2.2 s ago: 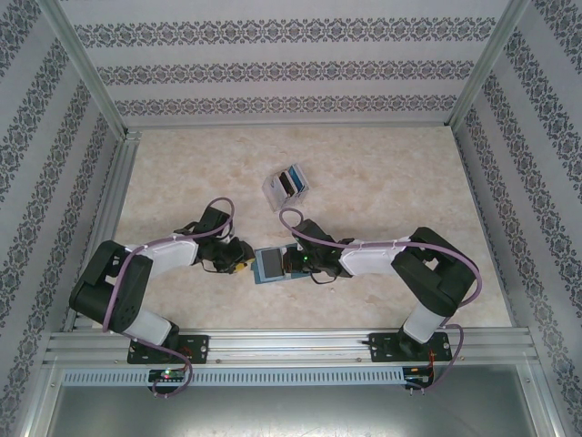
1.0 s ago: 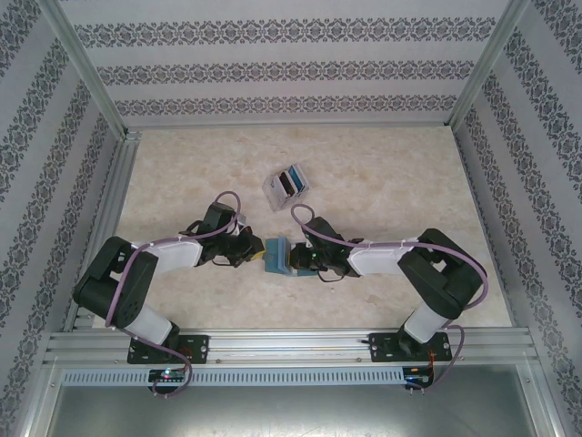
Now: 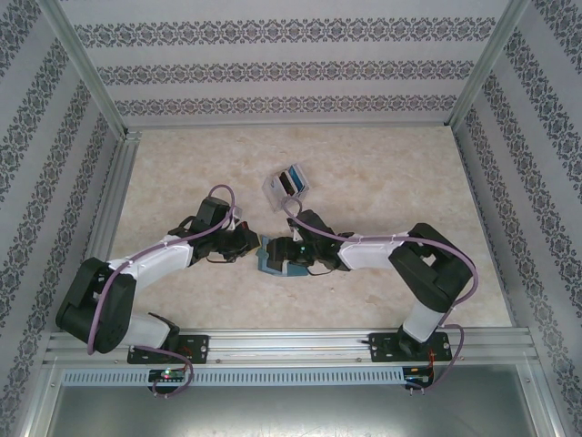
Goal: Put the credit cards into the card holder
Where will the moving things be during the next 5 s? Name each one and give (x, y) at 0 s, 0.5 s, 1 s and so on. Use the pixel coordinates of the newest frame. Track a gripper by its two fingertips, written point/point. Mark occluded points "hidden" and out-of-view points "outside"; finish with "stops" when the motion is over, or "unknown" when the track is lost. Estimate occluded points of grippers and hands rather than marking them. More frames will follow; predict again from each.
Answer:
teal card holder: (283, 259) (275, 260) (269, 261) (265, 261) (262, 261) (261, 260) (261, 259) (283, 261) (290, 261) stops
black VIP card: (276, 255) (266, 258) (260, 260) (258, 260) (256, 258) (256, 258) (263, 256) (282, 259) stops
robot's left gripper: (261, 245)/(261, 245) (259, 244)/(259, 244) (236, 258)/(243, 253) (238, 263)/(247, 256) (237, 250)/(246, 241) (239, 252)/(249, 244) (258, 247)/(267, 240) (260, 253)/(268, 248) (265, 253)/(273, 248) (270, 247)/(278, 242) (270, 247)/(278, 242)
robot's right gripper: (268, 254)/(284, 257) (262, 251)/(276, 255) (265, 258)/(267, 258) (266, 258)/(267, 258) (264, 258)/(264, 258) (264, 258)/(264, 258) (263, 258)/(264, 258) (287, 255)/(295, 257) (306, 253)/(312, 254) (313, 259)/(317, 259) (312, 258)/(316, 258)

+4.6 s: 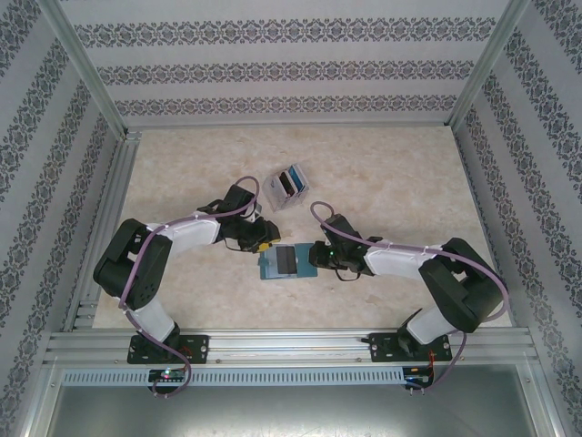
robot's left gripper: (272, 245)/(280, 240) (268, 244)/(277, 240) (267, 248)/(277, 244) (268, 251)/(278, 247) (264, 250)/(274, 246) (265, 254)/(275, 250) (272, 254)/(282, 251) (284, 252)/(294, 248) (285, 252)/(295, 249) (259, 247)/(272, 243) (263, 252)/(276, 249)

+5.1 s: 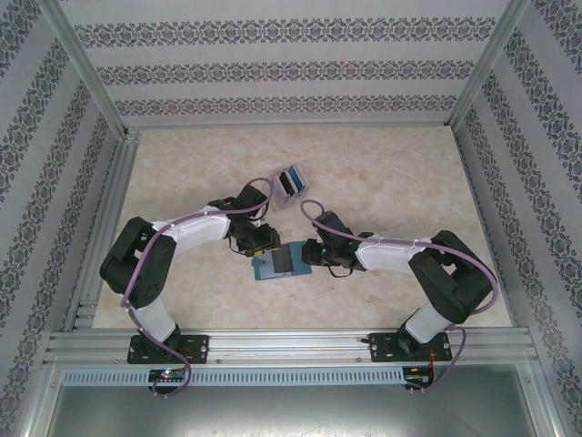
teal card holder: (282, 260) (281, 261) (279, 261) (268, 260) (255, 257) (244, 254) (239, 254) (239, 253) (237, 255) (235, 256) (241, 261)
black VIP card: (282, 259) (282, 260) (280, 260) (271, 258) (259, 255) (248, 253) (245, 253) (245, 253) (242, 255) (243, 254) (249, 258)
robot's left gripper: (264, 252)/(277, 248) (265, 252)/(277, 249) (265, 252)/(277, 249) (265, 252)/(277, 249) (254, 247)/(267, 242) (243, 245)/(254, 239) (245, 244)/(256, 238) (248, 244)/(259, 238) (245, 247)/(257, 241) (240, 244)/(253, 239) (247, 253)/(259, 247)
robot's right gripper: (305, 256)/(309, 256) (306, 256)/(311, 257) (298, 262)/(299, 262) (283, 258)/(284, 258) (268, 256)/(271, 256) (252, 255)/(258, 255) (252, 256)/(253, 255) (253, 256)/(255, 256) (252, 257)/(256, 257) (249, 256)/(252, 256) (258, 260)/(261, 260)

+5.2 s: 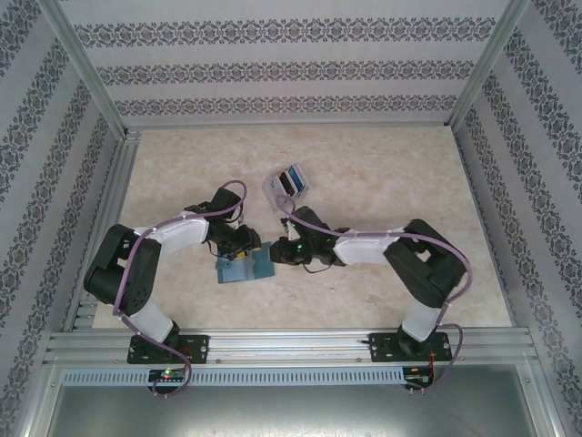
robot's left gripper: (247, 254)/(259, 249) (258, 246)/(270, 241) (266, 215)/(278, 210) (265, 198)/(277, 191) (266, 201)/(278, 195) (268, 201)/(279, 195) (268, 201)/(279, 195) (268, 202)/(280, 195) (269, 202)/(280, 195) (269, 203)/(281, 196) (265, 189)/(277, 183)
robot's right gripper: (270, 257)/(274, 257) (306, 238)/(310, 239) (308, 185)/(320, 188) (299, 167)/(312, 170) (288, 173)/(300, 176) (287, 172)/(300, 174) (292, 175)/(300, 176) (296, 174)/(301, 175) (298, 173)/(302, 173) (308, 169)/(309, 169) (321, 162)/(322, 162)

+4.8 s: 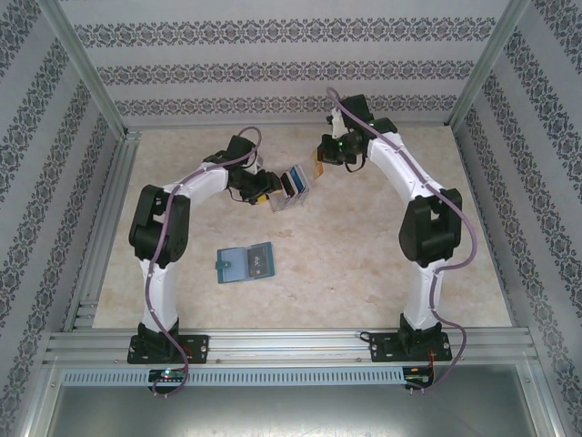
orange credit card: (317, 163) (293, 195) (256, 257) (254, 262) (254, 262) (254, 261) (250, 260) (246, 261) (243, 261) stops
robot's left gripper: (269, 198)/(280, 191) (247, 203)/(260, 198) (213, 244)/(226, 238) (211, 262)/(223, 255) (216, 266)/(226, 260) (216, 266)/(225, 260) (218, 266)/(222, 263) (221, 264)/(222, 263) (223, 264)/(223, 263) (215, 259)/(222, 255) (218, 236)/(226, 232)
robot's right gripper: (320, 159)/(320, 159) (298, 190)/(299, 190) (260, 250)/(261, 250) (257, 257)/(257, 257) (260, 256)/(261, 256) (258, 255)/(259, 255) (254, 254)/(255, 255) (249, 257)/(251, 257) (244, 257)/(247, 257) (255, 245)/(264, 245) (262, 271)/(267, 270)

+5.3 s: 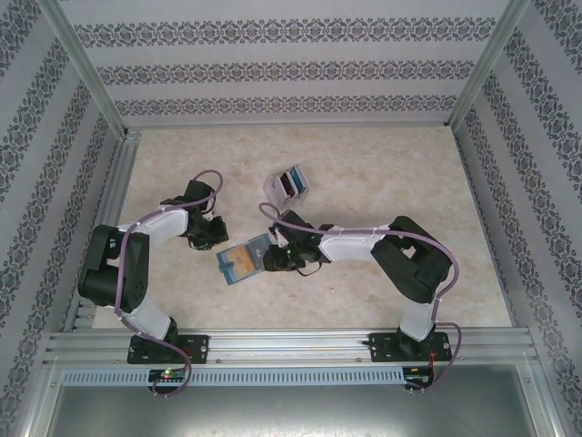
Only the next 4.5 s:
black VIP card: (259, 253) (250, 248) (245, 245) stops
robot's left gripper: (222, 242)/(225, 240) (229, 266)/(231, 265) (247, 267)/(250, 265) (256, 225)/(266, 221) (270, 193)/(279, 189) (261, 189)/(271, 185) (262, 191)/(272, 186) (265, 191)/(275, 186) stops
robot's right gripper: (267, 266)/(273, 266) (260, 235)/(265, 235) (278, 210)/(287, 210) (303, 164)/(315, 166) (299, 170)/(311, 172) (291, 166)/(303, 168) (289, 166)/(301, 168) (292, 166)/(305, 169) (292, 169)/(305, 171) (289, 172)/(301, 174)

